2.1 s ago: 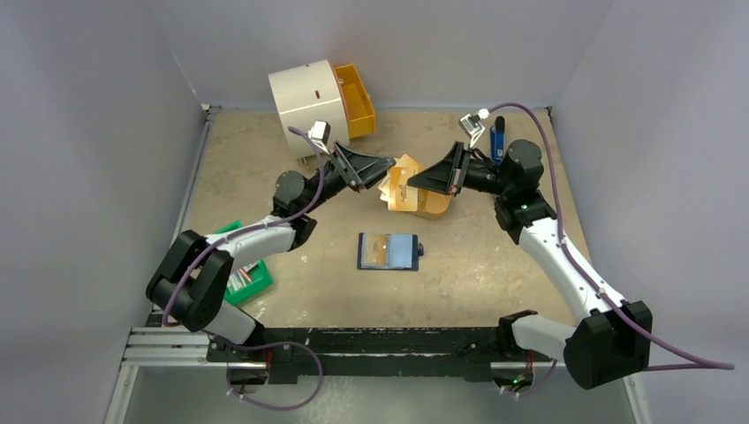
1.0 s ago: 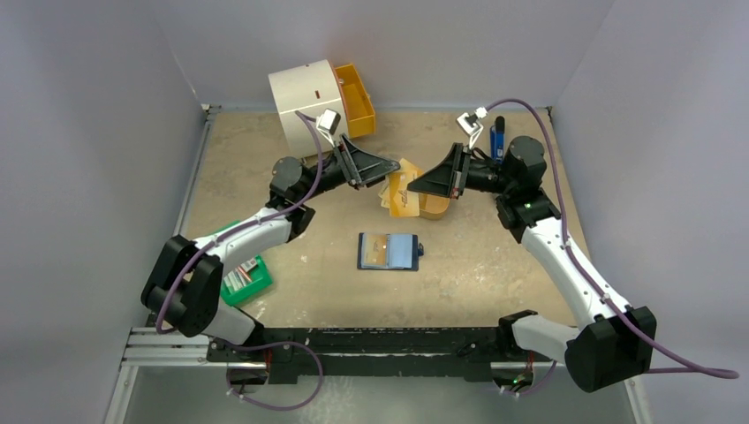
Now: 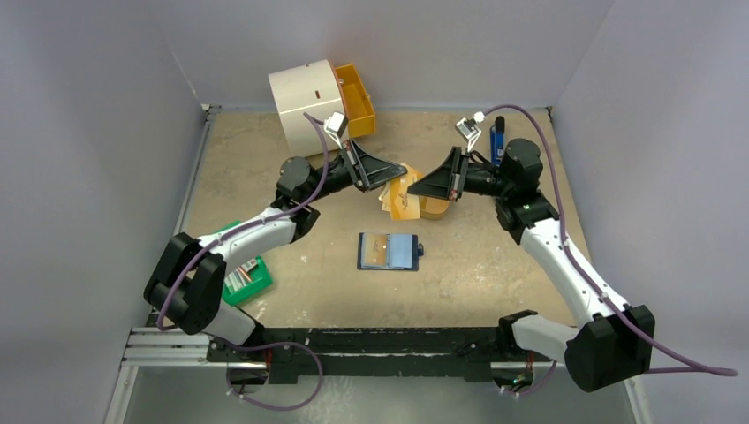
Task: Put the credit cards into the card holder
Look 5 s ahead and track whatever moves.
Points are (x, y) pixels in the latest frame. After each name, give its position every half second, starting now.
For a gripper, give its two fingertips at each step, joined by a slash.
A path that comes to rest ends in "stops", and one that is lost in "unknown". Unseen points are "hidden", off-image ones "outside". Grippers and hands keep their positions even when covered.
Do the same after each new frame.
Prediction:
orange credit card: (404, 198) (404, 193) (405, 187) (403, 181) (400, 177) (399, 174) stops
stack of orange credit cards: (399, 186) (398, 186) (399, 181) (398, 177) (397, 174) (395, 171) stops
orange credit card: (396, 192) (396, 189) (397, 184) (397, 180) (394, 176) (393, 174) stops
robot's left gripper: (405, 169)/(405, 168) (405, 171)/(405, 170) (406, 165)/(406, 164) (402, 160)/(402, 158) (399, 158)/(400, 157) (396, 154)/(396, 153) stops
robot's right gripper: (408, 188)/(408, 188) (407, 187)/(407, 187) (409, 182)/(410, 184) (409, 184)/(410, 186) (412, 186)/(412, 186) (414, 183)/(415, 188) (413, 169)/(416, 176) (411, 171)/(414, 176) (407, 173)/(410, 177) stops

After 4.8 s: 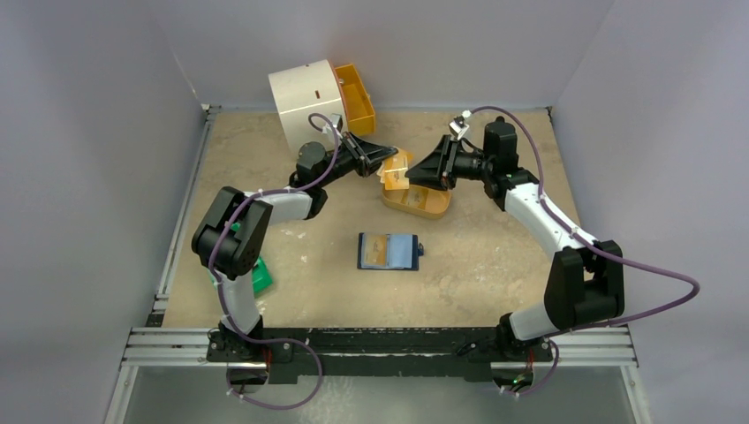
orange credit card: (397, 172) (398, 170) (399, 168) (404, 170) (412, 172) (424, 181) (436, 191) (437, 191) (437, 191) (434, 201) (425, 221)
stack of orange credit cards: (393, 167) (394, 165) (396, 165) (398, 169) (397, 168) (404, 184) (410, 201) (412, 196) stops
orange credit card: (392, 170) (393, 167) (394, 167) (396, 171) (394, 170) (402, 187) (410, 205) (409, 197) (405, 196) (401, 209) (398, 218)
robot's left gripper: (396, 151)/(396, 150) (397, 149)/(397, 148) (398, 149)/(398, 148) (401, 150)/(401, 149) (398, 148)/(398, 147) (398, 152)/(398, 151) (411, 189)/(412, 188) (410, 179)/(412, 178) (403, 181)/(407, 177) (394, 173)/(405, 165) (375, 197)/(390, 194)
robot's right gripper: (406, 174)/(409, 179) (404, 180)/(406, 185) (405, 180)/(405, 181) (410, 185)/(410, 185) (420, 186)/(420, 186) (432, 195)/(432, 195) (443, 202)/(443, 202) (443, 203)/(443, 203) (443, 203)/(443, 203) (443, 205)/(443, 205) (423, 242)/(423, 242)

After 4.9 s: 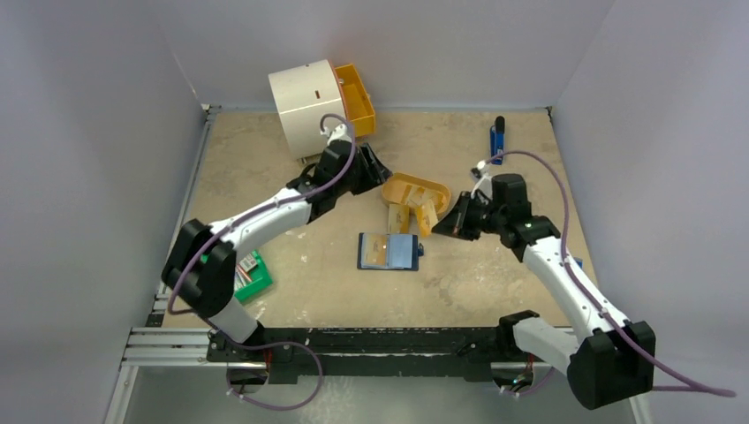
orange credit card: (426, 218) (421, 234) (417, 251) (407, 252) stops
robot's left gripper: (377, 180)/(391, 174) (362, 236)/(379, 235) (370, 245)/(386, 246) (372, 251)/(388, 252) (381, 248)/(391, 249) (382, 248)/(384, 248) (382, 248)/(384, 248) (380, 248)/(387, 249) (371, 248)/(384, 248) (379, 251)/(395, 253) (383, 251)/(385, 251)
robot's right gripper: (433, 229)/(433, 229) (419, 255)/(419, 255) (422, 261)/(422, 261) (410, 265)/(410, 265) (410, 261)/(410, 261) (416, 262)/(416, 262) (414, 263)/(414, 263) (407, 261)/(407, 261) (406, 259)/(406, 259) (413, 261)/(413, 261) (412, 262)/(412, 262)

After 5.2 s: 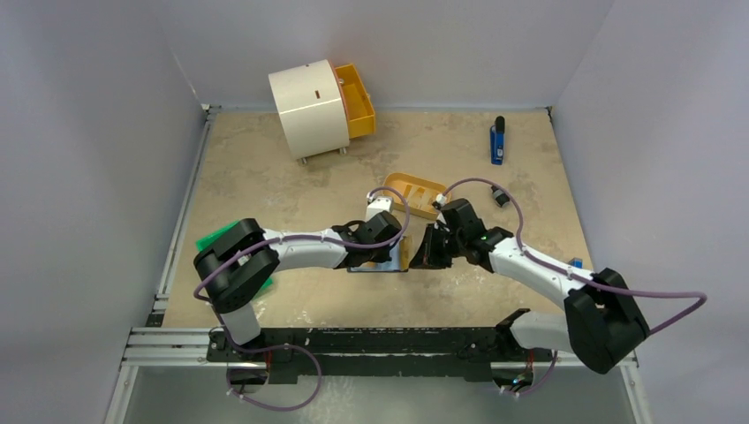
orange credit card: (405, 252) (398, 258) (393, 257) (386, 257) (383, 257) (387, 257) (391, 258) (392, 258) (392, 259) (382, 256) (373, 256)
robot's left gripper: (383, 251)/(385, 251) (382, 251)/(384, 252) (380, 249)/(384, 249) (373, 243)/(378, 243) (368, 243)/(373, 243) (366, 241)/(369, 241) (367, 241)/(369, 241) (367, 241)/(369, 241) (368, 241)/(369, 241) (365, 242)/(367, 242) (357, 233)/(362, 232)
robot's right gripper: (410, 265)/(410, 265) (404, 270)/(404, 270) (398, 268)/(398, 268) (392, 268)/(392, 268) (387, 267)/(387, 267) (394, 266)/(394, 266) (398, 268)/(398, 268) (401, 265)/(401, 265) (400, 270)/(400, 270) (389, 270)/(389, 270) (380, 266)/(380, 266)

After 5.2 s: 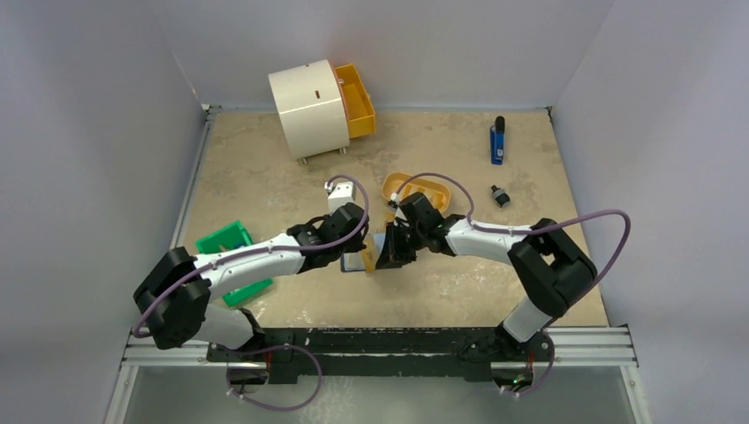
robot's left gripper: (356, 236)/(360, 236) (351, 248)/(353, 248) stops

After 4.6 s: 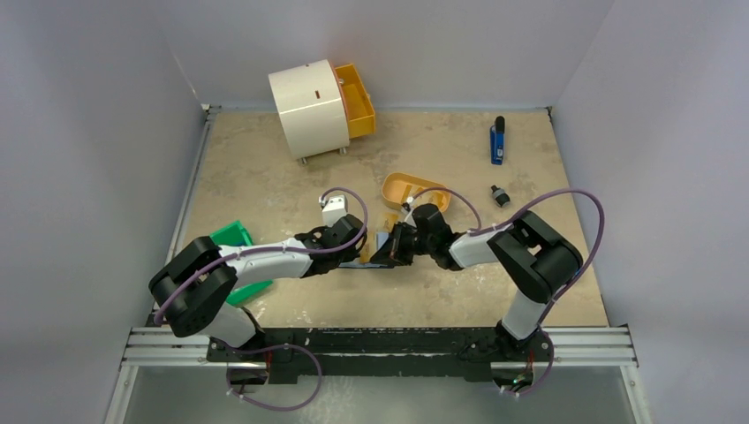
robot's left gripper: (348, 248)/(351, 248) (345, 250)/(349, 249) (327, 243)/(331, 242) (328, 248)/(330, 248) (334, 246)/(335, 246) (336, 245)/(338, 244) stops
robot's right gripper: (371, 259)/(371, 259) (367, 259)/(367, 259) (367, 258)/(367, 258) (366, 258)/(370, 260) (366, 253)/(371, 254) (374, 255)/(386, 255) (376, 235)/(389, 235) (373, 235)/(385, 235) (369, 238)/(380, 238) (363, 236)/(373, 236) (361, 242)/(370, 243)

